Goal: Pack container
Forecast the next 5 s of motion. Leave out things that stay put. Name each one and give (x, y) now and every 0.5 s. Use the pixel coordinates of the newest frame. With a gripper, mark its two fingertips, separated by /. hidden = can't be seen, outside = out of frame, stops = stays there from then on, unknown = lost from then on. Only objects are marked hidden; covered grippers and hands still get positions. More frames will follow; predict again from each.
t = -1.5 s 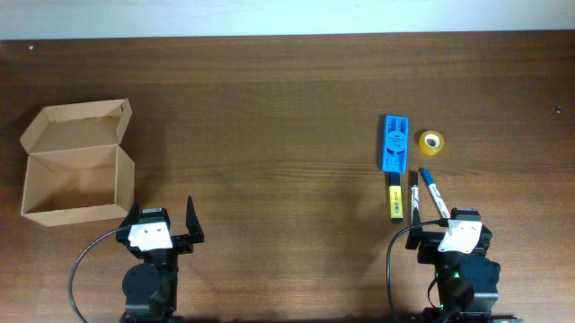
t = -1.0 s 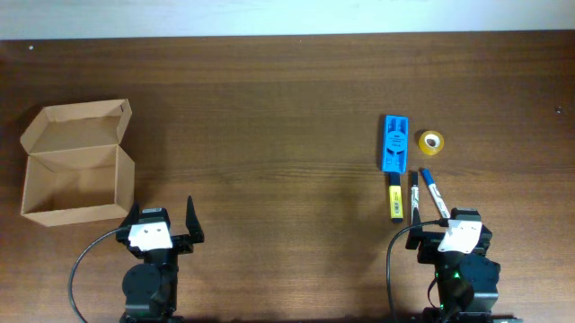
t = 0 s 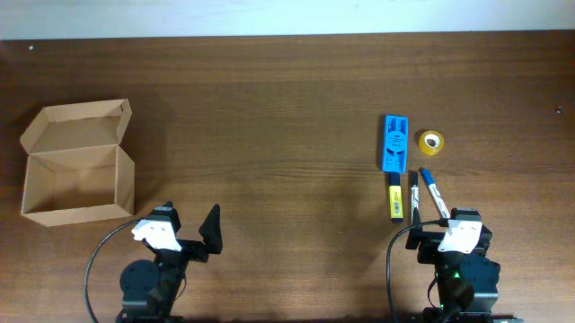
open cardboard box: (78, 163) (78, 163) (78, 163) (78, 163) (78, 164) (79, 168) (128, 157) (231, 110) (280, 113) (284, 132) (286, 135)
robot's left gripper: (173, 204)/(215, 206) (140, 172)/(191, 165) (114, 143)/(167, 146) (91, 175)/(132, 163) (110, 185)/(142, 176) (134, 192)/(134, 192) (183, 164)/(183, 164) (297, 144)/(297, 144) (327, 158)/(327, 158) (324, 165)/(331, 165) (314, 155)/(341, 158)

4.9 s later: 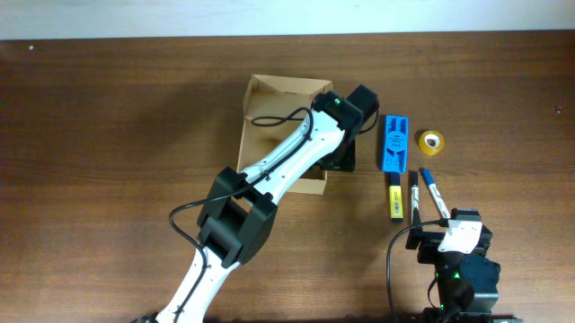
blue rectangular plastic case: (394, 144) (394, 144) (394, 144) (394, 144) (394, 144) (394, 144) (394, 144) (394, 144) (393, 143) (383, 83) (290, 116)
robot's left gripper: (314, 165)/(340, 166) (283, 99)/(325, 106) (86, 68)/(142, 56) (46, 149)/(93, 126) (64, 162)/(107, 139) stops
robot's right gripper: (418, 209)/(466, 212) (418, 209)/(466, 212) (418, 209)/(466, 212) (408, 209)/(453, 211) (419, 171)/(467, 177) (395, 120)/(431, 126) (381, 136)/(419, 146) (375, 149)/(412, 156) (386, 154)/(397, 156) (380, 97)/(393, 98) (296, 134)/(303, 120)

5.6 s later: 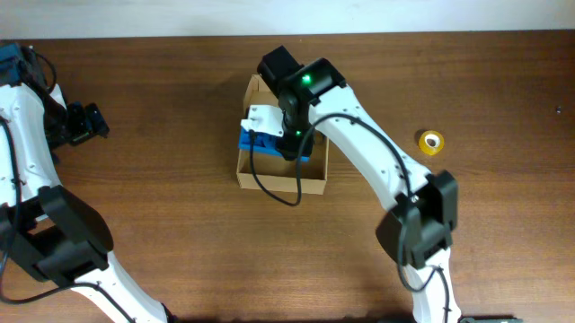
blue rectangular plastic case: (275, 144) (288, 144) (281, 144) (283, 152) stops
robot's right gripper: (291, 152)/(293, 139) (302, 152)/(304, 141) (294, 152)/(297, 141) (280, 146)/(289, 123) (304, 112)/(315, 92) (439, 121)/(463, 116) (425, 144)/(448, 149) (428, 139)/(447, 149) (435, 140)/(448, 153) (431, 146)/(444, 159) (432, 147)/(443, 159)

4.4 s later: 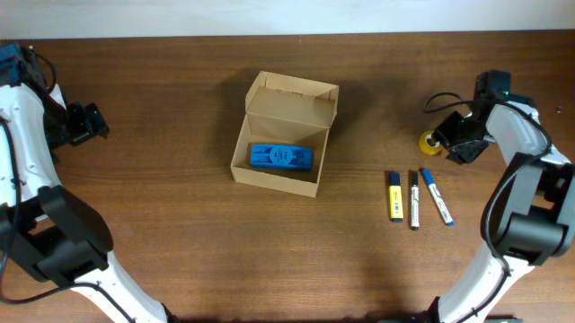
yellow tape roll: (431, 142) (431, 144) (431, 146) (423, 135) (374, 123) (304, 113) (289, 143) (278, 168) stops
robot's right gripper: (433, 143)/(446, 156) (431, 147)/(442, 160) (437, 153)/(437, 154) (432, 156)/(432, 156) (396, 72)/(396, 72) (312, 109)/(312, 109) (287, 147)/(287, 146) (278, 168)/(283, 152) (290, 131)/(303, 106) (398, 125)/(424, 113) (391, 157)/(416, 153)

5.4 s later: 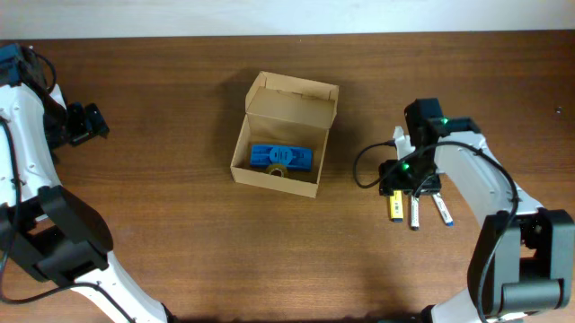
yellow highlighter with dark cap: (395, 196) (395, 196) (395, 197) (398, 143) (337, 101) (283, 130) hidden hidden (277, 147) stops
robot's right gripper: (383, 193)/(409, 192) (382, 205)/(402, 207) (398, 205)/(400, 205) (392, 163)/(394, 163) (339, 102)/(341, 100) (294, 146)/(295, 144) (288, 162)/(288, 160) (282, 175)/(290, 153) (296, 131)/(307, 110) (434, 136)/(462, 126) (408, 202)/(431, 202)

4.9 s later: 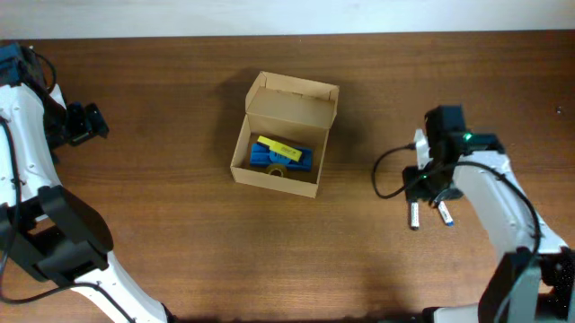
white marker with black cap: (414, 200) (414, 200) (413, 193) (411, 174) hidden (288, 151) (289, 160) stops
white marker with blue cap: (437, 196) (437, 196) (443, 203) (458, 218) (471, 250) (487, 282) (498, 303) (498, 302) (498, 303) hidden hidden
robot's right gripper: (409, 195)/(433, 194) (406, 201)/(426, 205) (416, 206)/(417, 206) (409, 176)/(409, 176) (332, 102)/(332, 102) (293, 149)/(293, 149) (294, 164)/(294, 163) (292, 172)/(300, 149) (297, 131)/(313, 102) (424, 115)/(457, 106) (477, 157)/(514, 170)

